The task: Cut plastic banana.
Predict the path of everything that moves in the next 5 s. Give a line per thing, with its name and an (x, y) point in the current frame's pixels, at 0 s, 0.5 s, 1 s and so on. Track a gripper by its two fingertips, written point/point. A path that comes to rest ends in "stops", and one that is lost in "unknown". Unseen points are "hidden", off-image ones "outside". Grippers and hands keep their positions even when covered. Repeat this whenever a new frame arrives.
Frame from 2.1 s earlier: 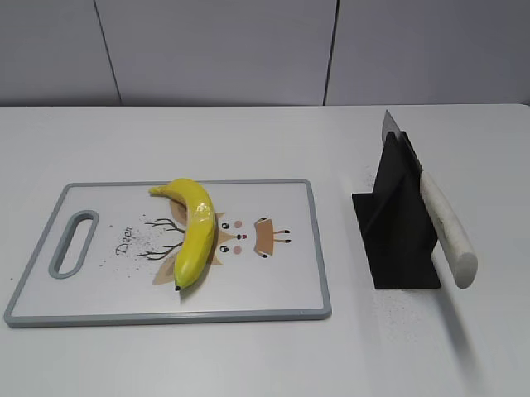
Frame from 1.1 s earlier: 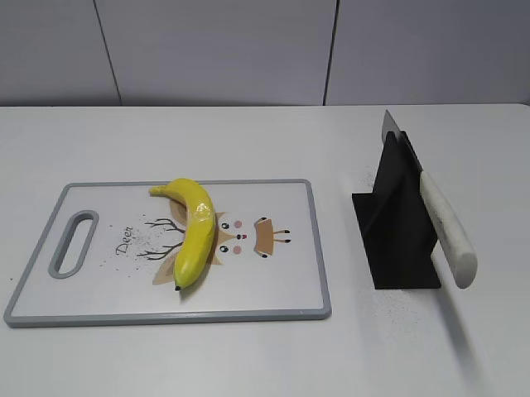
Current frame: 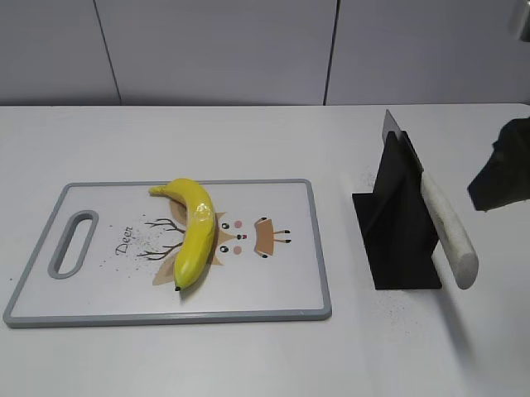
white-handled kitchen knife: (426, 192) (426, 192) (426, 192) (426, 192) (427, 189) (440, 166) (447, 114) (395, 83) (291, 91) (238, 112) (227, 117)
robot's left gripper: outside outside outside outside outside outside outside outside outside/(8, 91) (101, 72)/(97, 124) (124, 114)/(124, 120)
robot's right gripper: (480, 197)/(528, 194) (422, 234)/(467, 236) (425, 245)/(457, 248) (428, 249)/(459, 252) (429, 246)/(445, 248) (453, 209)/(469, 211) (483, 172)/(499, 172) (442, 102)/(456, 99) (365, 117)/(368, 108) (325, 130)/(325, 120) (313, 133)/(312, 123)

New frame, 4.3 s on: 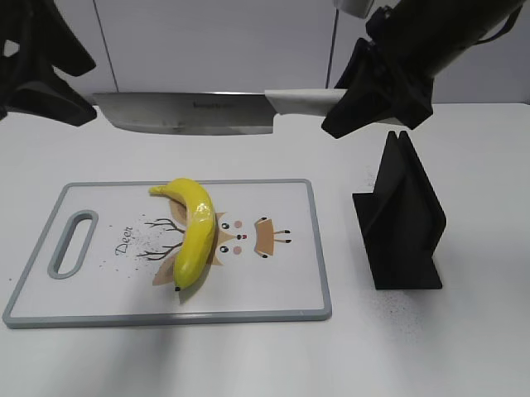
white-handled kitchen knife: (242, 111) (231, 115) (242, 141) (250, 205) (243, 198) (235, 118) (235, 110) (244, 107) (290, 73) (380, 83) (443, 99)
robot's left gripper: (86, 66)/(83, 121) (118, 94)/(115, 132) (142, 149)/(142, 150) (165, 222)/(165, 223) (156, 217)/(156, 218) (124, 146)/(124, 146) (122, 132)/(121, 145) (68, 85)/(93, 125) outside outside outside
robot's right gripper: (332, 128)/(333, 119) (318, 125)/(317, 115) (312, 148)/(311, 138) (313, 228)/(312, 220) (307, 213)/(306, 204) (317, 131)/(316, 120) (318, 128)/(316, 116) (325, 128)/(325, 117) (339, 111)/(347, 106) (400, 137)/(414, 135) (463, 132)/(480, 133)

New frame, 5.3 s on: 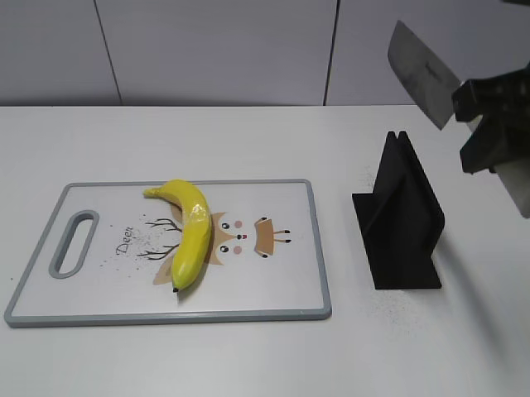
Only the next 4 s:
white-handled kitchen knife: (460, 113) (460, 148) (450, 167) (440, 187) (432, 199) stops
robot's right gripper: (470, 162)/(487, 164) (470, 195)/(487, 197) (461, 199)/(478, 200) (449, 222)/(465, 223) (435, 250)/(461, 253) (444, 221)/(502, 219) outside outside outside

